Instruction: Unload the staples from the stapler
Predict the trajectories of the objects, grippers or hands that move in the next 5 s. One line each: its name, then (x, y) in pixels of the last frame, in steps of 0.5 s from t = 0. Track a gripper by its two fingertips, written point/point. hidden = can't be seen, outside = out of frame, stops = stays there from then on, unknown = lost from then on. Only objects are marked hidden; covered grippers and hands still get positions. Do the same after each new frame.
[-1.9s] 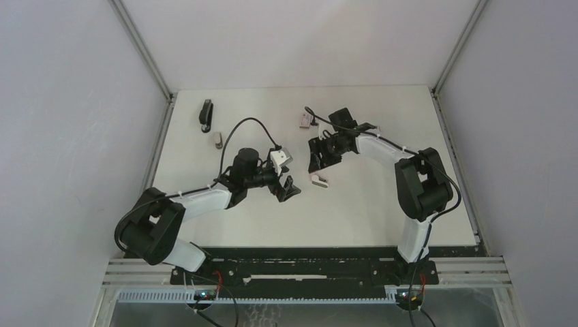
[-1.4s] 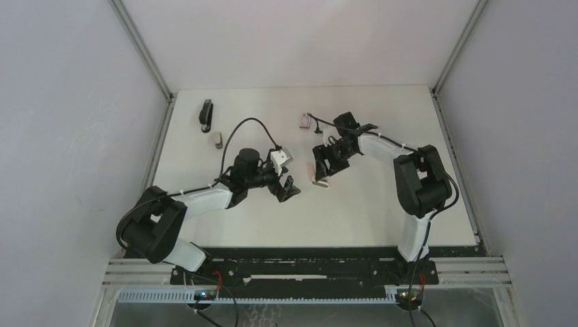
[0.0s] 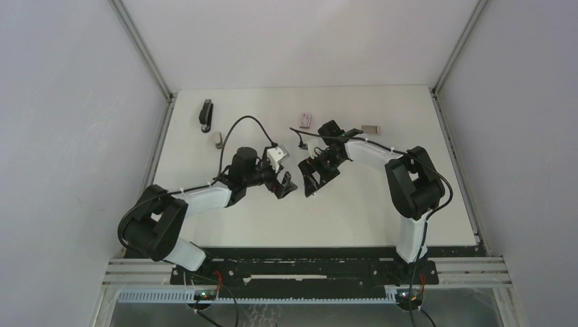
robot's left gripper: (284, 168)/(297, 186) (282, 167)/(296, 184) (282, 165)/(295, 182) (296, 160)/(302, 181) (300, 168)/(303, 191) (299, 171)/(301, 188) (301, 175)/(302, 186) (301, 179)/(302, 184) (306, 172)/(307, 177) stops
robot's right gripper: (306, 196)/(319, 186) (297, 207)/(309, 196) (301, 184)/(311, 175) (311, 183)/(323, 178) (325, 172)/(337, 171) (328, 169)/(339, 170) (330, 168)/(341, 169) (329, 168)/(339, 170) (322, 176)/(330, 178) (320, 176)/(326, 179) (319, 176)/(323, 178)

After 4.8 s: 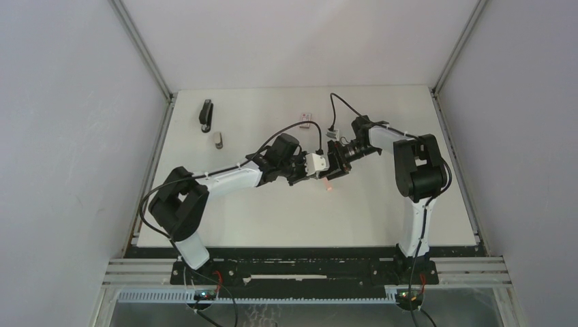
robot's left gripper: (309, 173)/(310, 178) (309, 173)/(310, 178) (309, 173)/(310, 179) (308, 165)/(312, 187) (307, 165)/(316, 187) (305, 163)/(318, 182) (304, 160)/(319, 178) (302, 159)/(317, 176) (296, 158)/(311, 176) (294, 157)/(309, 174) (299, 160)/(315, 176)

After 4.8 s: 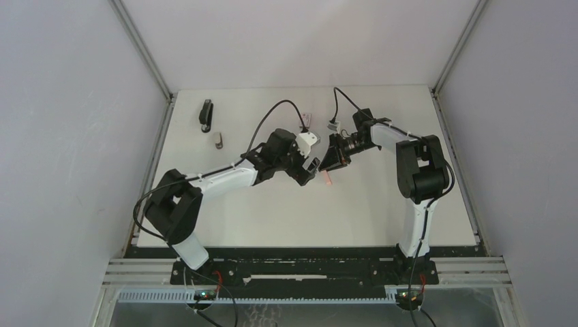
small pink and white stapler: (322, 173) (322, 173) (322, 173) (321, 173) (322, 173) (321, 174) (317, 180) (314, 185) (316, 183) (316, 179) (314, 167)
robot's left gripper: (298, 158)/(314, 175) (301, 159)/(318, 174) (298, 158)/(314, 172) (282, 151)/(297, 165) (274, 148)/(291, 163) (290, 155)/(297, 178) (301, 167)/(304, 189) (304, 174)/(306, 185) (305, 178)/(306, 183) (305, 177)/(306, 181) (301, 169)/(303, 173)
robot's right gripper: (319, 169)/(321, 171) (318, 170)/(320, 171) (318, 170)/(321, 171) (319, 169)/(321, 170) (323, 166)/(326, 167) (318, 171)/(320, 172) (310, 180)/(312, 180) (311, 181)/(312, 182) (311, 181)/(312, 182) (316, 174)/(319, 176) (334, 160)/(341, 158)

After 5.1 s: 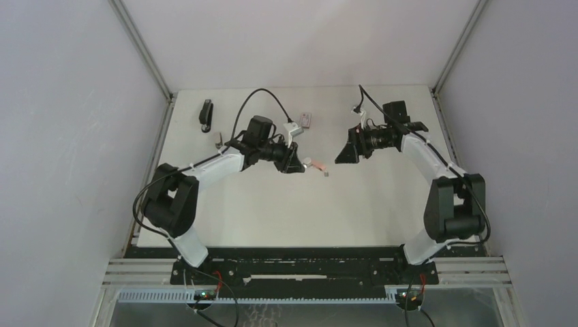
small pink and white stapler: (313, 165) (320, 149) (321, 148) (322, 147) (322, 148) (322, 148) (332, 183) (344, 199) stops
robot's left gripper: (302, 167)/(305, 170) (314, 155)/(315, 156) (316, 155)/(317, 156) (317, 155)/(318, 155) (317, 156)/(318, 156) (317, 156)/(318, 157) (317, 156)/(319, 158) (293, 144)/(300, 147) (284, 150)/(294, 162) (279, 159)/(287, 175) (279, 160)/(285, 177)
robot's right gripper: (335, 161)/(342, 156) (317, 168)/(325, 154) (317, 157)/(325, 145) (318, 152)/(325, 144) (320, 150)/(324, 144) (322, 147)/(325, 144) (322, 146)/(325, 144) (341, 149)/(348, 141) (351, 190)/(351, 168) (345, 193)/(342, 177) (342, 194)/(339, 182)

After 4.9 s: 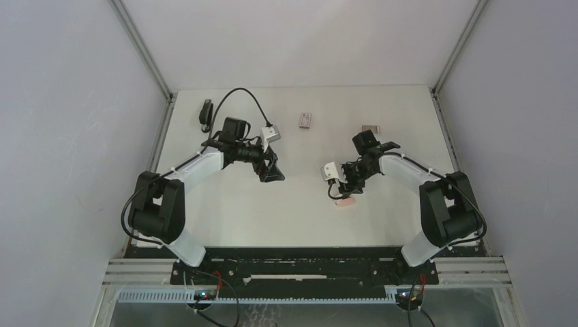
small pink and white stapler: (344, 199) (344, 199) (342, 197) (341, 196) (331, 187) (315, 181) hidden hidden hidden hidden (308, 185)
robot's left gripper: (279, 160)/(285, 177) (279, 160)/(285, 177) (280, 160)/(286, 177) (280, 160)/(286, 177) (279, 152)/(284, 173) (290, 151)/(291, 179) (308, 180)/(304, 205) (314, 180)/(312, 201) (318, 174)/(319, 195) (316, 170)/(320, 190) (313, 169)/(318, 186)
robot's right gripper: (342, 194)/(339, 182) (341, 195)/(338, 186) (340, 194)/(338, 189) (339, 192)/(339, 191) (333, 184)/(333, 183) (315, 179)/(315, 179) (311, 186)/(312, 186) stops

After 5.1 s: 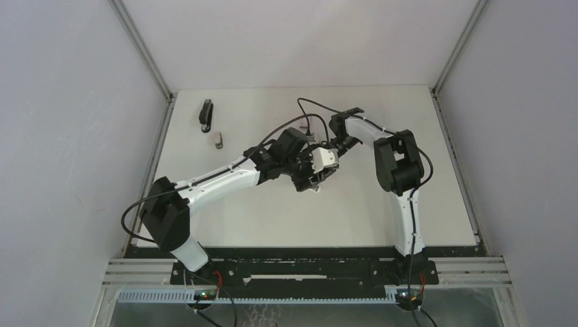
small pink and white stapler: (308, 185) (307, 184) (310, 175) (324, 149) (344, 119) (349, 111) stops
robot's left gripper: (312, 168)/(316, 185) (294, 158)/(300, 173) (283, 146)/(293, 168) (250, 132)/(265, 151) (224, 148)/(239, 164) (221, 157)/(236, 173) stops
robot's right gripper: (313, 185)/(313, 185) (315, 185)/(315, 185) (316, 180)/(317, 180) (335, 154)/(335, 155) (351, 127)/(352, 127) (356, 118)/(357, 119) stops

